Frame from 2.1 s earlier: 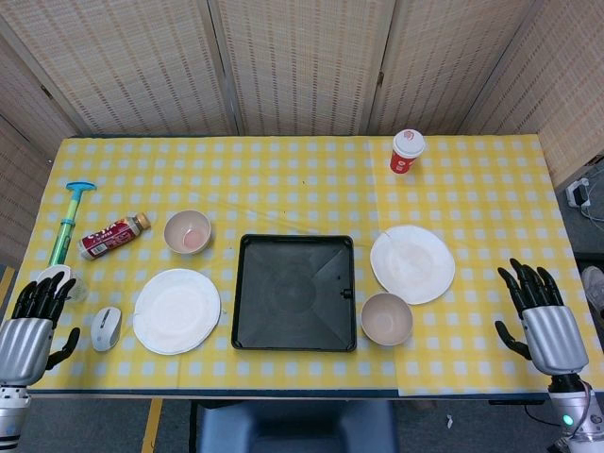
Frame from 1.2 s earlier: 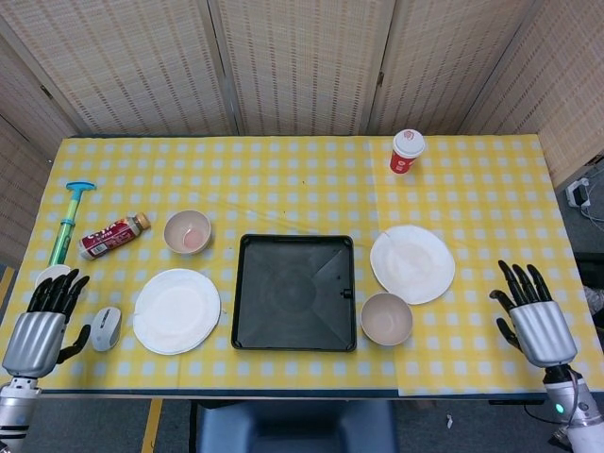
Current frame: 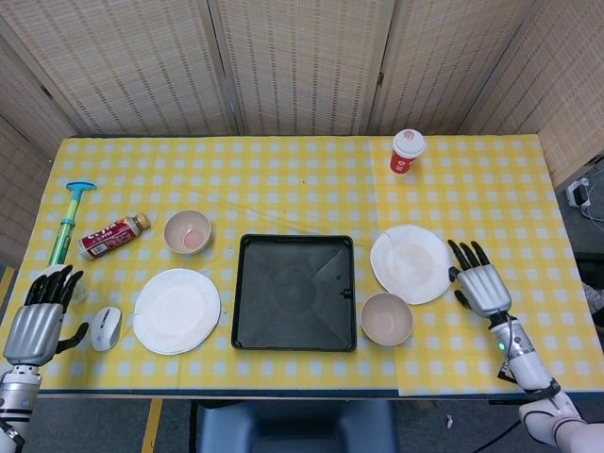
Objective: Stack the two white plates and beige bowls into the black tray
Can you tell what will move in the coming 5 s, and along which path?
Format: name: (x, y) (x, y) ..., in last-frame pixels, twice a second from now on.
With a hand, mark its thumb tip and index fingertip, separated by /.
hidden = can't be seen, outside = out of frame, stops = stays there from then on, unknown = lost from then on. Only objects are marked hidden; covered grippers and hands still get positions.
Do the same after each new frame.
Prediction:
white plate: (412, 264) (412, 263) (410, 260) (390, 260) (345, 265) (304, 279) (295, 289) (297, 297) (302, 302) stops
left robot hand: (86, 323)/(82, 272) (83, 323)/(79, 271) (80, 323)/(75, 270) (79, 323)/(74, 270) (77, 323)/(72, 270) (72, 324)/(65, 271) (72, 325)/(64, 272) (73, 327)/(65, 273) (75, 328)/(68, 274) (79, 334)/(75, 281) (115, 351)/(120, 304)
right robot hand: (457, 292)/(451, 279) (443, 293)/(438, 281) (436, 293)/(431, 281) (420, 289)/(416, 279) (385, 293)/(378, 282) (336, 296)/(330, 287) (328, 305)/(311, 287) (331, 313)/(298, 278) (341, 317)/(314, 274) (385, 316)/(370, 268) (451, 336)/(449, 284)

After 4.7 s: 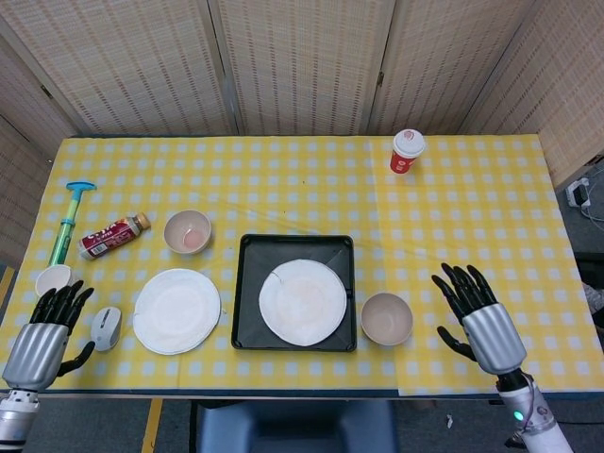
white plate: (176, 311) (176, 311) (176, 311) (176, 311) (176, 311) (176, 311) (177, 306) (176, 302) (174, 300) (187, 301) (225, 298)
left robot hand: (92, 343)/(92, 289) (130, 357)/(139, 315) (157, 360)/(163, 334) (168, 363)/(169, 349) (170, 359)/(171, 347) (171, 353)/(173, 341) (170, 348)/(172, 334) (169, 342)/(171, 331) (165, 337)/(167, 327) (174, 342)/(176, 331) (208, 338)/(212, 327)
right robot hand: (439, 328)/(433, 277) (460, 342)/(459, 289) (463, 342)/(462, 288) (462, 341)/(460, 287) (462, 340)/(460, 286) (461, 340)/(459, 286) (462, 339)/(460, 284) (462, 338)/(460, 283) (461, 340)/(458, 285) (461, 346)/(458, 293) (469, 352)/(472, 297)

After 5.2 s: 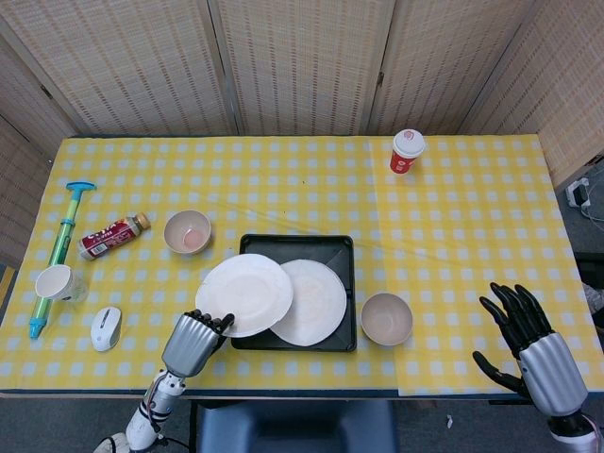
white plate: (244, 295) (275, 297) (295, 295) stops
beige bowl: (187, 232) (187, 232) (187, 232) (187, 232) (187, 232) (187, 232) (187, 232) (187, 232) (187, 232) (187, 232) (201, 229)
left robot hand: (226, 333)/(231, 323) (255, 328)/(261, 321) (276, 326)/(282, 317) (283, 326)/(297, 301) (271, 331)/(287, 292) (219, 306)/(226, 289) (192, 274)/(197, 264) (196, 260)/(200, 250) (192, 258)/(194, 241) (187, 255)/(186, 247) (198, 253)/(198, 249)
right robot hand: (475, 353)/(480, 298) (506, 359)/(530, 302) (533, 364)/(579, 307) (546, 359)/(598, 300) (530, 356)/(566, 297) (511, 354)/(534, 295) (494, 345)/(508, 287) (492, 338)/(506, 278) stops

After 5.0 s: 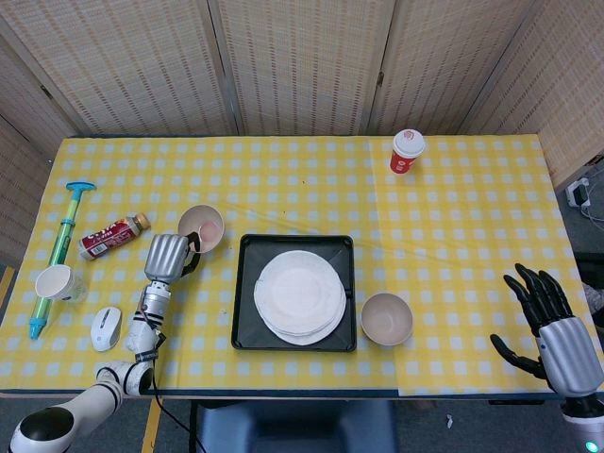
beige bowl: (201, 229) (238, 251) (278, 285) (290, 288) stops
beige bowl: (386, 319) (386, 319) (386, 319) (386, 319) (386, 319) (386, 319) (386, 319) (386, 319) (385, 316) (373, 303) (329, 289)
left robot hand: (198, 253)/(198, 249) (233, 277)/(234, 273) (267, 311)/(269, 305) (276, 310)/(283, 296) (229, 297)/(239, 259) (135, 288)/(134, 248) (66, 301)/(59, 267) (58, 301)/(51, 267) (57, 304)/(51, 270) stops
right robot hand: (492, 335)/(504, 276) (482, 345)/(489, 285) (485, 354)/(494, 295) (490, 356)/(500, 296) (479, 357)/(482, 298) (457, 353)/(450, 305) (435, 339)/(421, 311) (412, 347)/(397, 327) (403, 339)/(398, 331) (387, 329)/(384, 322) (348, 314)/(343, 307)

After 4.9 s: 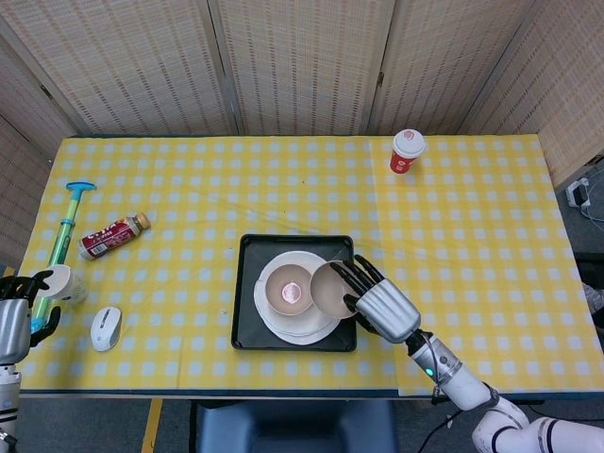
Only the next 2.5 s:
beige bowl: (338, 290) (294, 284) (292, 287) stops
left robot hand: (57, 308)/(52, 272) (49, 308)/(42, 272) (48, 308)/(41, 272) (48, 310)/(42, 274) (61, 320)/(57, 281) (75, 326)/(72, 283)
right robot hand: (356, 316)/(351, 309) (314, 307)/(310, 299) (314, 307)/(299, 291) (340, 310)/(318, 279) (433, 317)/(425, 267) (480, 333)/(481, 279)

